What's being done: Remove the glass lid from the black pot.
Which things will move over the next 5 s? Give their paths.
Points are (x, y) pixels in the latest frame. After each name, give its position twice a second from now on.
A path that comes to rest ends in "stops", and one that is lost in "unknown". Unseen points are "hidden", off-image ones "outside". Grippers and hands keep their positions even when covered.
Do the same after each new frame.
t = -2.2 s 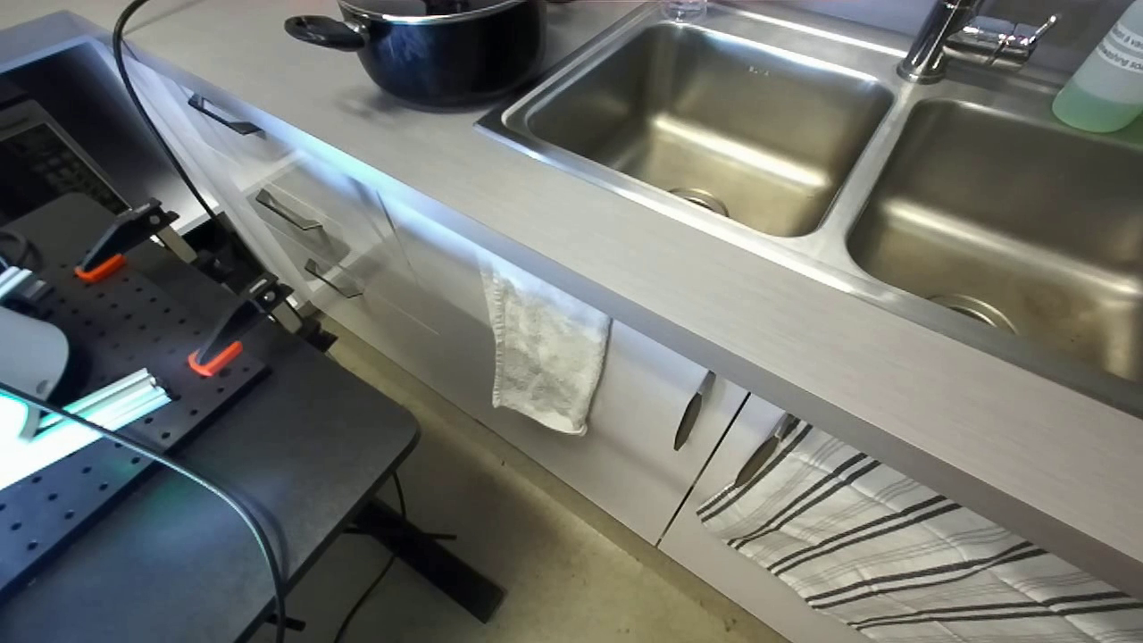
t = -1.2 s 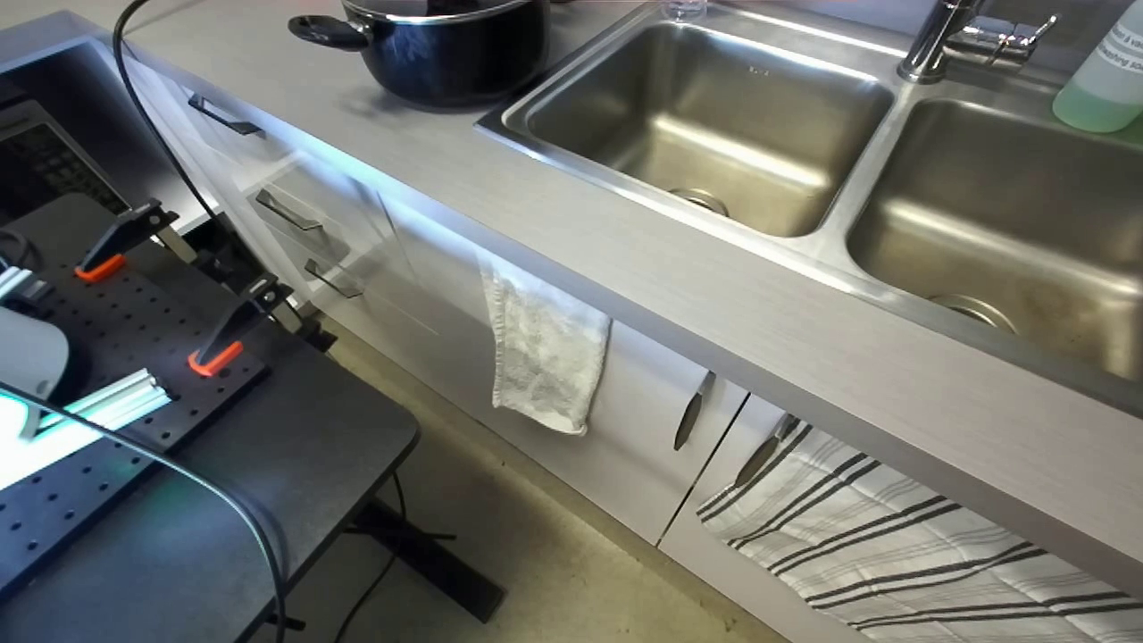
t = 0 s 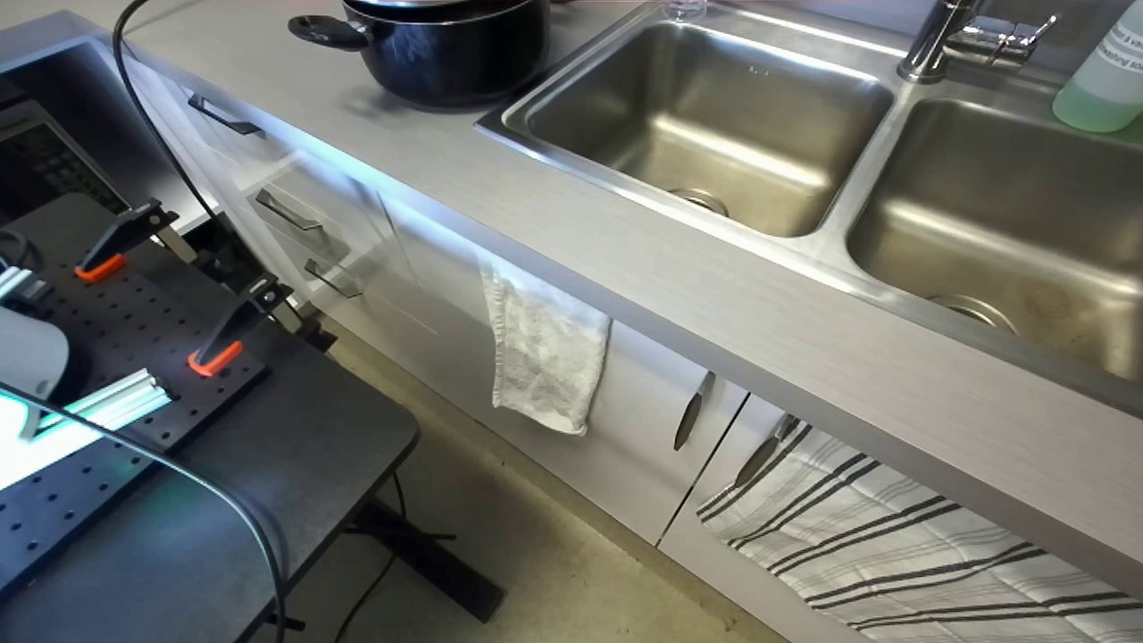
glass lid with metal rim: (429, 0) (391, 0) (325, 0) (230, 0) (146, 0) (166, 1) (250, 6) (296, 8) (322, 12) (346, 16) (346, 19)

